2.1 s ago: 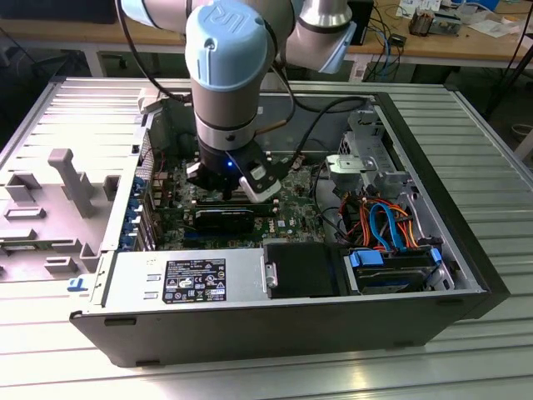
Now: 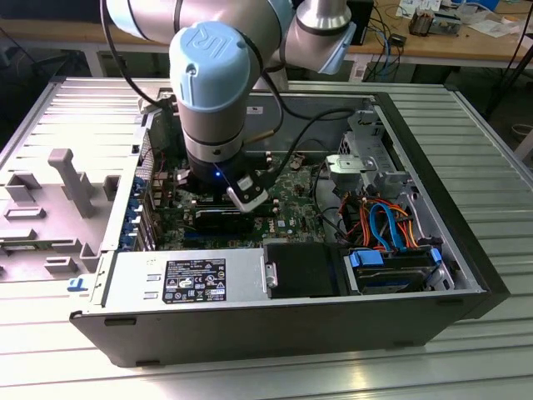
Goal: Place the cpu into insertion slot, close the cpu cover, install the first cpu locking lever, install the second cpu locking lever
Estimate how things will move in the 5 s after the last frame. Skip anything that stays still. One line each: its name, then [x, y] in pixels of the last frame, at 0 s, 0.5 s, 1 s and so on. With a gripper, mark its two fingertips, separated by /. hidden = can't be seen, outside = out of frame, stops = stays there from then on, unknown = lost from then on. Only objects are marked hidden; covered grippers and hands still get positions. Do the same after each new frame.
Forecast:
metal CPU socket cover: [239, 198] [239, 198] [239, 198] [239, 198] [239, 198] [239, 198] [239, 197] [239, 195] [239, 191] [240, 188] [241, 186]
gripper: [219, 197]/[218, 197] [219, 198]/[218, 198] [219, 198]/[218, 198] [219, 198]/[219, 198] [219, 199]/[219, 199] [219, 197]/[219, 197] [219, 196]/[219, 196] [219, 194]/[218, 194] [221, 190]/[220, 191] [225, 187]/[224, 187] [229, 180]/[229, 180]

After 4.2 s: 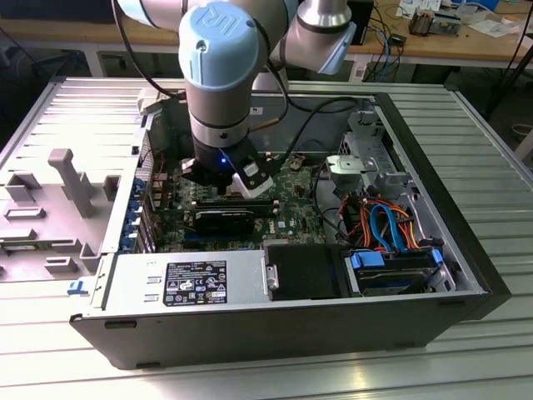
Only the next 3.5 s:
gripper: [222, 189]/[222, 189] [227, 183]/[227, 183] [229, 181]/[229, 181] [231, 182]/[231, 182] [236, 182]/[236, 182] [239, 181]/[238, 181] [239, 176]/[239, 176] [239, 174]/[239, 174]

